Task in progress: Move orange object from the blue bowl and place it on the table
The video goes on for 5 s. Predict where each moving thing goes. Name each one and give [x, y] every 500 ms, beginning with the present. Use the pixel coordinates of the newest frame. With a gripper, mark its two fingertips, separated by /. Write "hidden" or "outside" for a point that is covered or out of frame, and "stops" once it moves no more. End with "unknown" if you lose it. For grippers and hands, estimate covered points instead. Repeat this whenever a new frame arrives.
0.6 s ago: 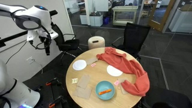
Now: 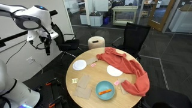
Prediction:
gripper: [49, 55]/[48, 48] [62, 53]/[61, 46] [78, 56]/[77, 49] [91, 69]/[87, 61] [92, 71]/[88, 63] [92, 71]/[88, 63] [96, 76]/[92, 68] [100, 84]/[96, 75] [105, 85]/[101, 77] [107, 90]/[103, 81] [105, 95]/[102, 86]

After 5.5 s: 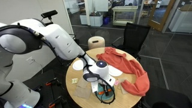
orange stick-shaped object: [105, 92] [105, 92] [105, 92] [105, 91] [106, 91] [106, 83] [102, 71] [96, 65] [95, 65] [95, 66] [95, 66]
gripper: [107, 95]/[104, 86] [107, 94]/[105, 85] [108, 95]/[106, 86] [108, 95]/[107, 91] [109, 94]/[109, 92] [111, 84]/[110, 82] [106, 71]/[105, 70] [99, 66]/[98, 65] [97, 65]/[97, 64] [98, 67]/[98, 66] [99, 68]/[99, 67]

